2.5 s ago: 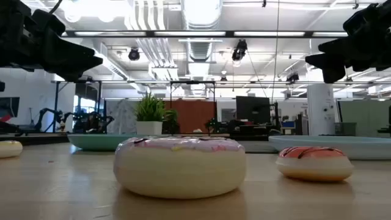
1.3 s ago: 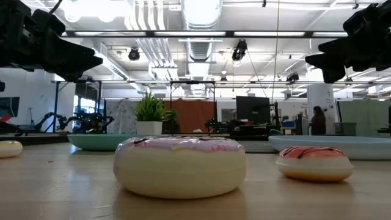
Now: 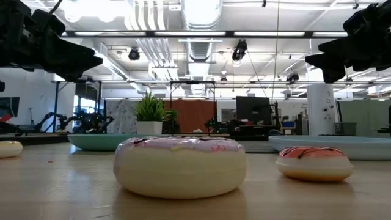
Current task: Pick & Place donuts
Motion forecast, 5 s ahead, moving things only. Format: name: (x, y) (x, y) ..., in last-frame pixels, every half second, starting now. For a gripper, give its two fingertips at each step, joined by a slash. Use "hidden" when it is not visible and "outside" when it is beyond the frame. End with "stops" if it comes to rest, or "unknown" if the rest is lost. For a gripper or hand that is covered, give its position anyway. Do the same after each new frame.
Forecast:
robot's right gripper: (318, 50)/(306, 60) (318, 50)/(306, 60) (315, 44)/(309, 64) (331, 14)/(323, 39) outside outside outside outside outside outside outside

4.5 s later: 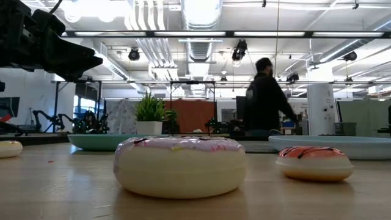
white donut with drizzle: hidden hidden (338, 99) (362, 133) (374, 137) (375, 140) (376, 143) stops
red donut with chocolate drizzle: (314, 163) (314, 163) (314, 163) (314, 163) (314, 163) (314, 163) (314, 163) (312, 163) (308, 161) (304, 159) (316, 131)
robot's right gripper: outside outside (337, 90)/(337, 90) (360, 129)/(360, 129) (388, 127)/outside outside (370, 88)/(345, 90) (384, 101)/(330, 100) (360, 158)/(306, 144) (347, 167)/(308, 155) (296, 119)/(295, 119)

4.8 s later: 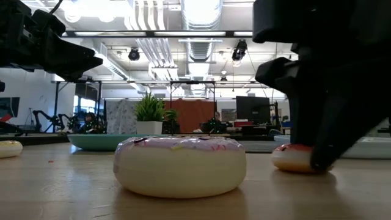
red donut with chocolate drizzle: (302, 158) (337, 90) (357, 122) (355, 133) (353, 142) stops
pink-red frosted donut: hidden hidden hidden hidden hidden hidden hidden hidden (194, 103) (256, 116) (312, 128)
robot's right gripper: (312, 167)/(298, 161) (338, 91)/(337, 91) (354, 123)/(354, 124) (351, 132)/(353, 133) (319, 80)/(312, 93) (222, 101)/(223, 109) (152, 121)/(159, 128) (145, 154)/(154, 153) (189, 128)/(189, 128) (283, 113)/(283, 113) (317, 137)/(318, 137)

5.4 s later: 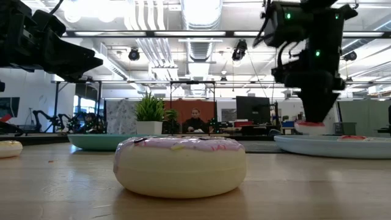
pink-red frosted donut: (310, 128) (307, 120) (307, 118) (300, 115) (296, 107) (300, 102) (307, 102) (307, 109) (323, 142) stops
robot's left gripper: (100, 67)/(94, 62) (100, 67)/(94, 62) (100, 67)/(94, 62) (115, 56)/(114, 42) (170, 48)/(171, 37) (222, 73)/(226, 66) (271, 84)/(276, 83) (301, 97)/(308, 95) (292, 111)/(299, 109) (212, 93)/(213, 92) (90, 96)/(82, 93)
robot's right gripper: (312, 129)/(317, 127) (308, 121)/(310, 119) (308, 120)/(309, 119) (298, 118)/(298, 117) (295, 108)/(299, 109) (304, 112)/(308, 112) (310, 107)/(315, 110) (306, 111)/(312, 114) (319, 109)/(323, 112) (289, 91)/(289, 97) (282, 108)/(281, 112)

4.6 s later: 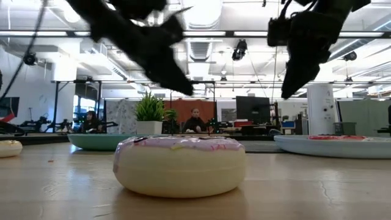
yellow frosted donut: (5, 149) (5, 149) (5, 149) (5, 149) (34, 126) (131, 95) (215, 80) (241, 75) (248, 76) (272, 95) (321, 120)
robot's left gripper: (191, 92)/(191, 89) (72, 89)/(63, 86) (15, 119)/outside (18, 139)/(6, 137) (19, 136)/(18, 135) (147, 90)/(147, 90) (225, 75)/(225, 75) (245, 67)/(245, 67) (244, 69)/(244, 69) (232, 79)/(235, 77) (215, 89)/(217, 87)
robot's right gripper: (284, 94)/(284, 99) (281, 107)/(281, 111) (279, 106)/(280, 110) (278, 106)/(279, 109) (277, 99)/(279, 103) (289, 92)/(296, 101) (247, 66)/(258, 84) (244, 64)/(257, 85) (250, 73)/(251, 74) (274, 95)/(274, 95) (313, 111)/(314, 112)

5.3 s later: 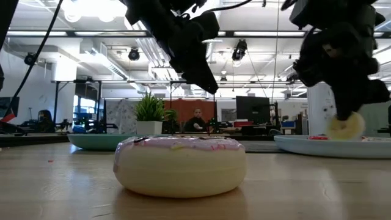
white donut with drizzle: (376, 145) (380, 145) (384, 145) stops
red donut with chocolate drizzle: (353, 142) (356, 142) (360, 142) stops
pink-red frosted donut: (323, 142) (327, 142) (331, 142) stops
yellow frosted donut: (346, 128) (354, 133) (363, 139) (368, 143) stops
blue frosted donut: hidden hidden hidden hidden hidden hidden hidden hidden (99, 86) (204, 58) (238, 45)
light blue plate: (349, 147) (352, 147) (356, 147) stops
robot's left gripper: (213, 90)/(214, 88) (206, 93)/(208, 91) (204, 91)/(206, 90) (164, 87)/(161, 86) (16, 75)/outside (9, 102)/outside (2, 137)/outside outside (151, 73)/(151, 73) (218, 52)/(218, 52) (239, 43)/(239, 43)
robot's right gripper: (345, 122)/(345, 122) (354, 130)/(355, 131) (346, 132)/(352, 138) (324, 113)/(327, 118) (302, 95)/(302, 100) (301, 100)/(301, 104) (308, 103)/(306, 105) (307, 101)/(305, 104) (271, 56)/(276, 73) (242, 28)/(247, 48) (241, 32)/(246, 50)

